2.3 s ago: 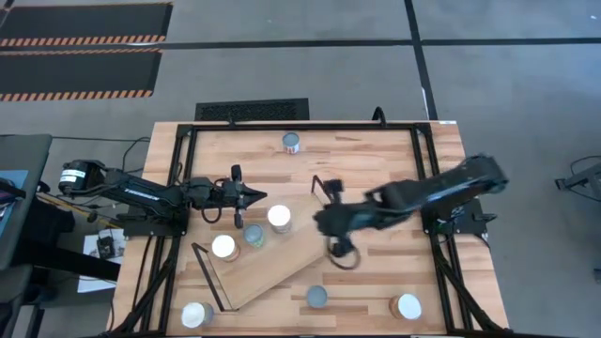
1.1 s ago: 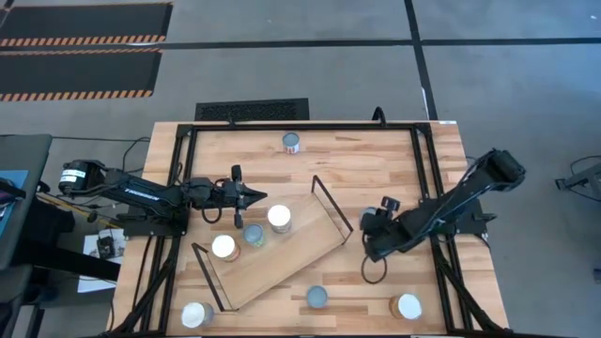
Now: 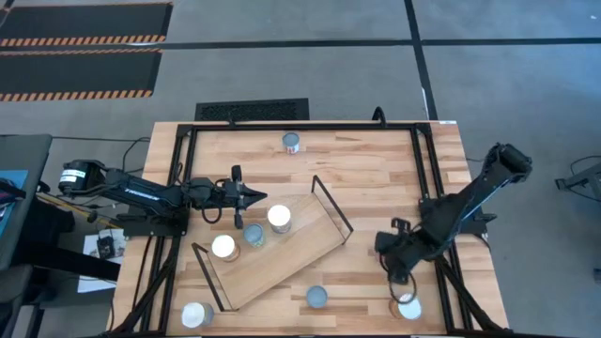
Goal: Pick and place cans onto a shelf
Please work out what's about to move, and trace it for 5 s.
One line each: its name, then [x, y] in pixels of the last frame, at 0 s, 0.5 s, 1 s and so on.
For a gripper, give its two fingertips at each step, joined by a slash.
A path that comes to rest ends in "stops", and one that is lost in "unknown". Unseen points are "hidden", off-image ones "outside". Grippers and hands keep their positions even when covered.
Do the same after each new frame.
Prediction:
short can with pink label: hidden [356, 279] [309, 230] hidden hidden hidden hidden hidden hidden [302, 209] [302, 209]
robot's right gripper: [384, 258]/[384, 258] [360, 286]/[360, 285] [309, 240]/[309, 239] [308, 227]/[308, 227] [306, 219]/[305, 219] [303, 217]/[303, 217] [304, 219]/[303, 216] [303, 219]/[302, 214] [307, 220]/[307, 218] [330, 217]/[330, 217] [346, 181]/[346, 180]

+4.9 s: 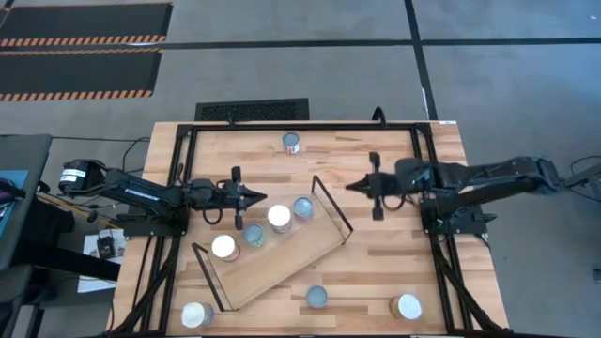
short can with red and white label: [291, 144] [291, 144] [291, 144] [291, 144] [291, 144] [291, 144] hidden hidden [277, 197] [274, 245] [274, 258]
robot's left gripper: [267, 196]/[267, 196] [265, 183]/[265, 183] [270, 173]/[270, 173] [284, 173]/[284, 173] [290, 153]/[291, 154] [292, 142]/[295, 150] [291, 146]/[292, 147] [289, 149]/[289, 150] [275, 200]/[275, 200] [275, 261]/[275, 261] [273, 265]/[273, 265]
robot's right gripper: [345, 188]/[345, 188] [348, 164]/[348, 164] [339, 157]/[339, 157] [341, 159]/[341, 159] [349, 160]/[349, 160] stops

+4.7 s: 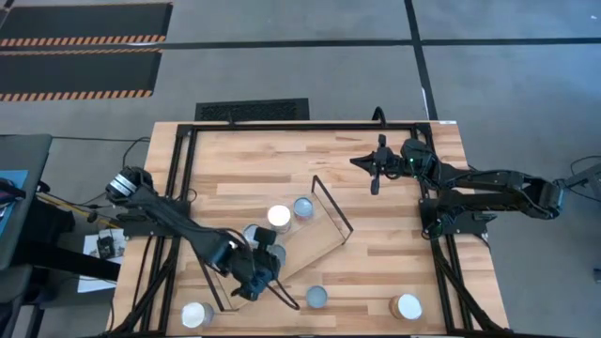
robot's left gripper: [275, 264]/[275, 264] [273, 266]/[273, 266] [271, 265]/[270, 271] [255, 270]/[254, 275] [207, 300]/[207, 300] [190, 319]/[190, 319] [196, 324]/[195, 332] [195, 320]/[195, 329] [192, 327]/[192, 327] outside outside

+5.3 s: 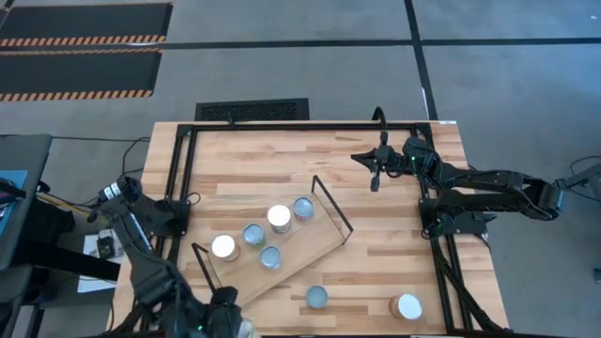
tall blue can with white lid: [245, 332] [279, 294] [298, 240] [298, 241] [294, 241] [291, 241] stops
robot's left gripper: outside [267, 296]/[267, 296] [290, 246]/[290, 246] [295, 249]/[295, 249] [292, 247]/[292, 247] [292, 249]/[292, 249] [290, 247]/[290, 247] [291, 244]/[291, 245] [296, 239]/[296, 239] [285, 236]/[285, 236] [256, 204]/[256, 204]
robot's right gripper: [351, 156]/[351, 155] [351, 156]/[351, 156] [351, 157]/[351, 157] [351, 157]/[351, 157] [351, 157]/[351, 157] [351, 158]/[351, 158] [351, 158]/[351, 158] [351, 158]/[351, 158] [351, 158]/[351, 158] [348, 163]/[348, 163] [347, 184]/[347, 184]

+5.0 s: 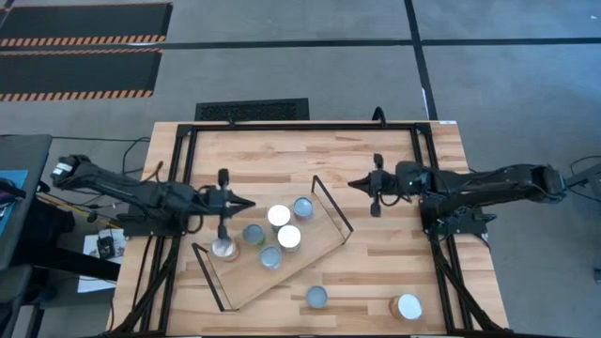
tall orange can with white lid: [406, 307] [406, 307] [406, 307] hidden hidden hidden [391, 295] [370, 290] [344, 282] [334, 279] [331, 279]
robot's left gripper: [256, 204]/[256, 204] [249, 190]/[249, 190] [249, 183]/[249, 183] stops
robot's right gripper: [347, 184]/[347, 184] [363, 216]/[363, 216] [388, 279]/[389, 274] [396, 319]/[402, 305] [396, 312]/[400, 304] [396, 311]/[403, 300] [400, 305]/[401, 305] [371, 298]/[371, 298] [348, 286]/[348, 286] [337, 283]/[337, 283] [337, 286]/[336, 285]

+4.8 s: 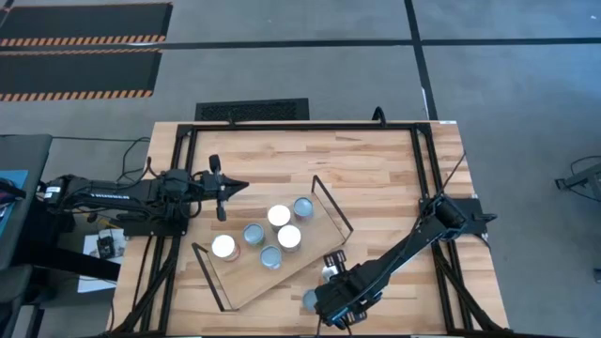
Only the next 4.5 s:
robot's left gripper: [249, 184]/[249, 184] [249, 184]/[249, 184] [249, 185]/[249, 185] [255, 204]/[255, 204] [280, 226]/[280, 226] [307, 269]/[307, 269] [320, 279]/[318, 282] [326, 282]/[322, 289] [326, 282]/[324, 285] [329, 285]/[329, 285]
robot's right gripper: [337, 286]/[337, 285] [335, 287]/[334, 284] [338, 288]/[336, 281] [345, 282]/[345, 282] [356, 251]/[356, 251] [362, 232]/[362, 231] [359, 224]/[359, 224] stops

